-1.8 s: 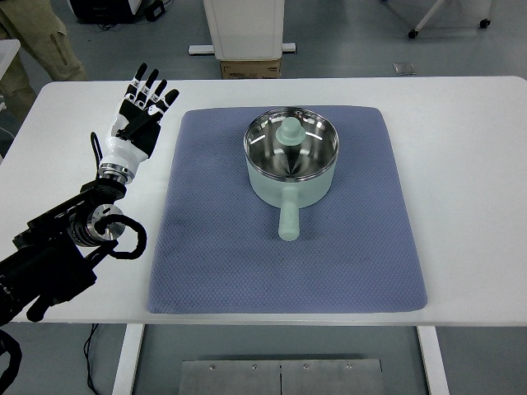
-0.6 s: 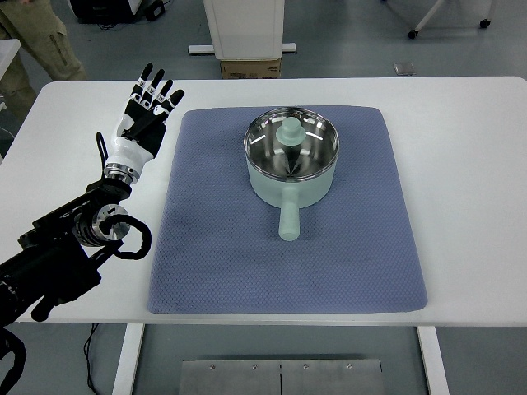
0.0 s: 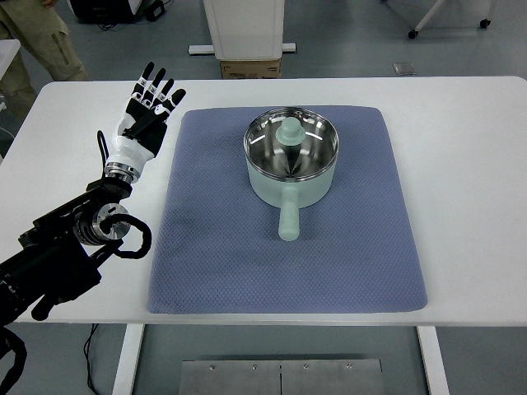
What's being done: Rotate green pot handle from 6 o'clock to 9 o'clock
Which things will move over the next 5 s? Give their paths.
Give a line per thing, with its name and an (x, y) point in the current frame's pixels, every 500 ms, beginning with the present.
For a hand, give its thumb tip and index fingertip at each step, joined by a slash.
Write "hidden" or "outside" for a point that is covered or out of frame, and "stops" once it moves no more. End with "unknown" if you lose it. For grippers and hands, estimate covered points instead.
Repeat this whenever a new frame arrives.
black and white robot hand: (184, 91)/(152, 63) (194, 95)/(163, 61) (207, 78)/(180, 30) (247, 73)/(226, 4) (285, 80)/(286, 0) (332, 147)/(381, 14) (341, 200)/(423, 83) (329, 238)/(428, 164) (307, 261)/(407, 224) (285, 266)/(380, 247) (268, 261)/(357, 252)

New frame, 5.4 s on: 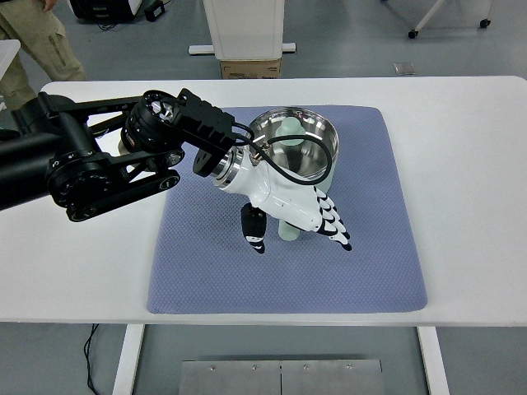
green pot with glass lid: (291, 162) (291, 162) (291, 162) (291, 162) (290, 162) (287, 161) (285, 161) (283, 161) (279, 160) (275, 159) (273, 157)
black and white robot hand: (263, 252)/(350, 249) (249, 248)/(335, 253) (241, 249)/(326, 260) (233, 249)/(317, 263) (224, 245)/(305, 262) (212, 236)/(291, 255) (199, 230)/(277, 252) (185, 227)/(262, 253) (165, 223)/(241, 250) (150, 209)/(224, 238) (134, 198)/(207, 228)

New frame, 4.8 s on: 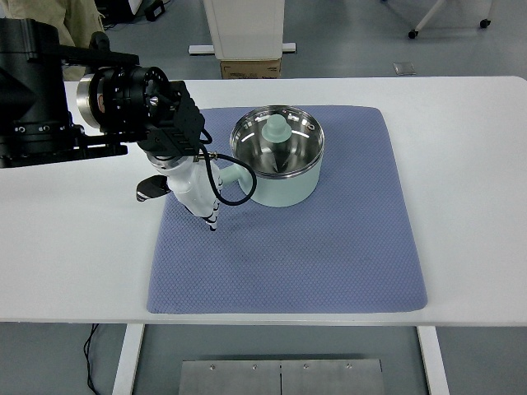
black and white robot hand: (140, 199)/(213, 230) (126, 196)/(198, 226) (120, 185)/(192, 212) (115, 178)/(187, 205) (113, 176)/(184, 202) (122, 186)/(192, 213) (182, 233)/(263, 252) (242, 276)/(333, 285) (290, 189)/(359, 139) (320, 105)/(359, 16) (271, 45)/(249, 0)

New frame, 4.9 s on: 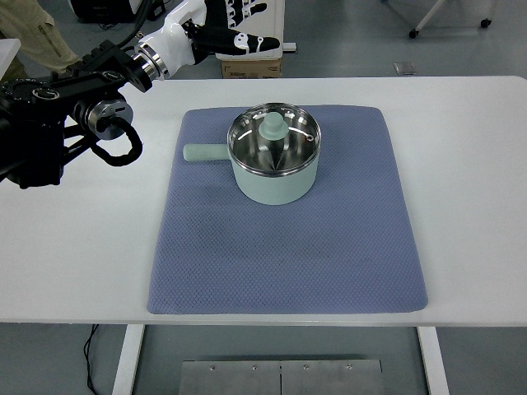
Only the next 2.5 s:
black and white robot hand: (278, 44)/(259, 0) (239, 49)/(207, 0) (213, 58)/(179, 22) (186, 67)/(152, 43) (194, 79)/(160, 60) (196, 88)/(163, 71)

